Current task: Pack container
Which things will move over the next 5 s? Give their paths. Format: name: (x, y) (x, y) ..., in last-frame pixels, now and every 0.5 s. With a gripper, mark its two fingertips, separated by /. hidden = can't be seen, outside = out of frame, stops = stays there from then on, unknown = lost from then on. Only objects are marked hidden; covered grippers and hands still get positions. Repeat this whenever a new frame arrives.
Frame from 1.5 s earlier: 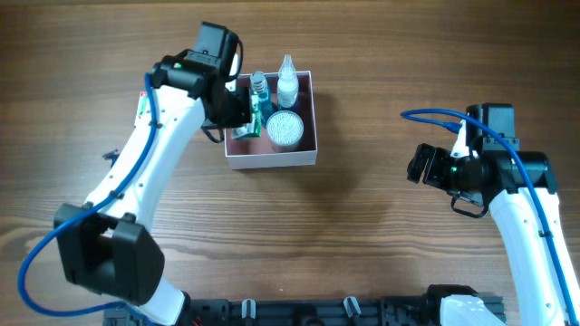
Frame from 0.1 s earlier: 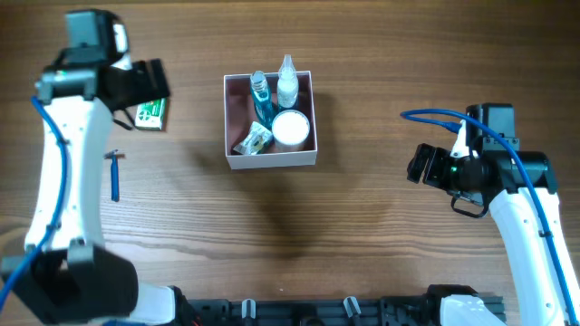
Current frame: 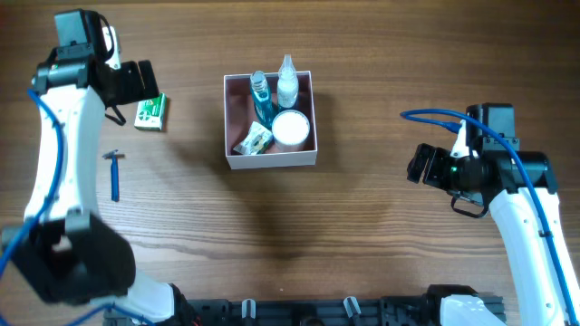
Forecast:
small green box: (150, 112) (151, 112) (151, 112) (151, 112) (156, 114) (173, 112) (217, 115) (249, 130) (250, 135) (249, 138) (245, 136)
robot's left gripper: (103, 93)/(151, 85) (124, 100)/(166, 103) (135, 110)/(174, 114) (145, 114)/(167, 116) (147, 115)/(164, 116) (161, 104)/(180, 106) (225, 116)/(247, 115) (242, 127)/(263, 124) (241, 133)/(260, 130) (232, 133)/(266, 129) (201, 131)/(242, 121)

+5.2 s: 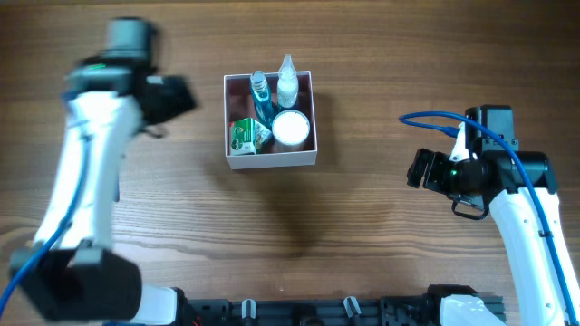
blue razor: (114, 175) (114, 175) (114, 175) (114, 175) (115, 175) (116, 175) (117, 175) (117, 174) (150, 158) (233, 110) (241, 117)
robot's left gripper: (135, 126)/(177, 104) (83, 187)/(117, 157) (96, 187)/(132, 164) (104, 181)/(136, 165) (114, 176)/(127, 170) (118, 176)/(124, 172) (120, 175)/(123, 173) (121, 174)/(122, 174) (155, 159)/(155, 159) (236, 103)/(237, 103) (243, 112)/(244, 112)

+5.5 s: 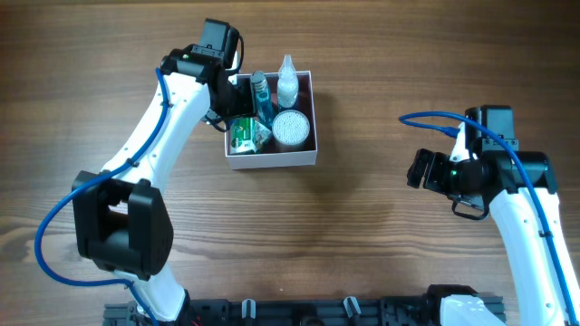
robot's left gripper: (230, 114)/(256, 110) (184, 95)/(227, 83) (131, 92)/(171, 71) (122, 91)/(169, 73) (133, 179)/(185, 172) (132, 191)/(185, 185) (136, 202)/(188, 196) stops
robot's right gripper: (411, 173)/(456, 188) (401, 121)/(446, 128) (390, 90)/(436, 87) (419, 102)/(473, 103) (420, 178)/(470, 183) (422, 182)/(471, 189) (431, 185)/(481, 195) (419, 160)/(474, 152) (407, 164)/(463, 150) (402, 172)/(452, 162) (402, 172)/(452, 162)

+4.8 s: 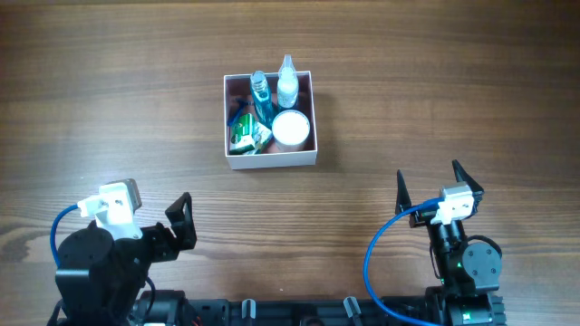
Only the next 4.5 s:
robot's left gripper: (136, 202)/(188, 196) (136, 202)/(188, 196) (137, 212)/(187, 204) (138, 176)/(186, 172) (152, 173)/(199, 173) (155, 173)/(201, 174) (160, 173)/(206, 175) stops

